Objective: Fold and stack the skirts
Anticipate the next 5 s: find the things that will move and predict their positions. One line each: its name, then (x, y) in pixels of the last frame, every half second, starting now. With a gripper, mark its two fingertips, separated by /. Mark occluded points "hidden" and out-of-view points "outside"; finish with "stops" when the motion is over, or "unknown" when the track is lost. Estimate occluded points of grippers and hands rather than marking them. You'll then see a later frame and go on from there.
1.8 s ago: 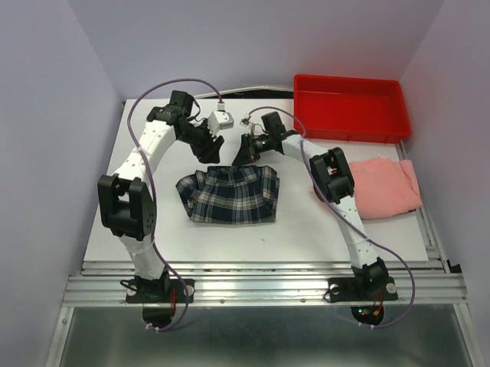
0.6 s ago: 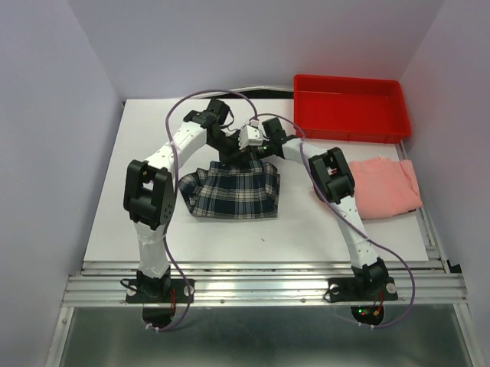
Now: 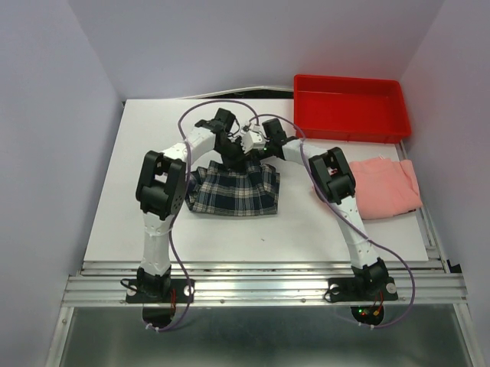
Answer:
dark plaid skirt: (233, 188) (230, 187) (230, 187) (230, 183) (230, 175) stops
robot's left gripper: (242, 170)/(242, 170) (233, 164)/(236, 169) (220, 141)/(227, 147) (220, 185)/(224, 181) (196, 156)/(210, 153) (182, 179)/(197, 169) (249, 172)/(253, 197) (258, 186)/(255, 206) (258, 191)/(258, 193) (256, 186)/(256, 186) (254, 190)/(254, 190)
robot's right gripper: (233, 173)/(233, 173) (245, 142)/(253, 145) (243, 146)/(249, 148) (244, 184)/(250, 189) (249, 156)/(263, 161) (263, 176)/(281, 183) (269, 174)/(285, 184) (266, 179)/(282, 190) (266, 181)/(281, 191) (261, 178)/(272, 189) (252, 175)/(262, 187)

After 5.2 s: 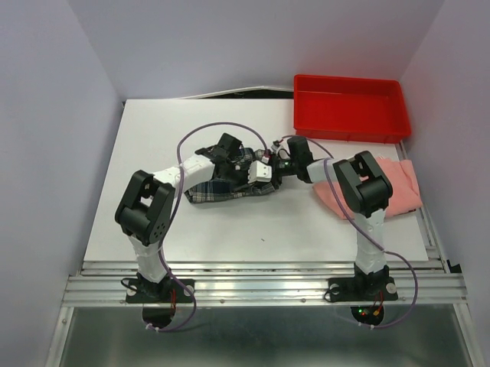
dark plaid skirt: (230, 176) (230, 180) (233, 181) (235, 182) (237, 182) (237, 184) (237, 183) (251, 176) (286, 162) (357, 166) (371, 183)
robot's left gripper: (253, 189)/(253, 192) (205, 117)/(227, 139) (175, 190)/(195, 183) (191, 201)/(203, 186) (203, 191)/(213, 177) (203, 198)/(209, 183) (213, 191)/(216, 181) (228, 175)/(228, 175) (264, 165)/(265, 164) (333, 170)/(334, 170) (346, 188)/(348, 188)
robot's right gripper: (247, 179)/(254, 186) (254, 186)/(256, 187) (257, 187)/(259, 188) (257, 189)/(260, 189) (257, 189)/(260, 190) (258, 189)/(260, 190) (258, 190)/(260, 191) (265, 184)/(268, 184) (301, 165)/(305, 165) (380, 171)/(384, 171) (394, 191)/(398, 191)

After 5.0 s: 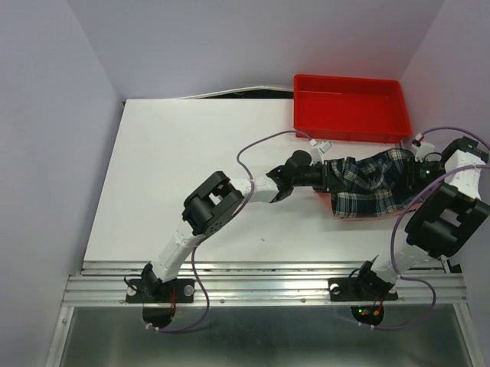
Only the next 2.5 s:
robot's left gripper: (346, 189)/(347, 189) (335, 185)/(348, 186) (307, 158)/(321, 159) (264, 138)/(281, 140) (237, 142)/(255, 144) (188, 107)/(210, 111)
robot's right gripper: (393, 191)/(397, 191) (390, 189)/(404, 191) (400, 168)/(419, 169) (358, 163)/(361, 164) (351, 157)/(361, 162) (298, 138)/(316, 132)

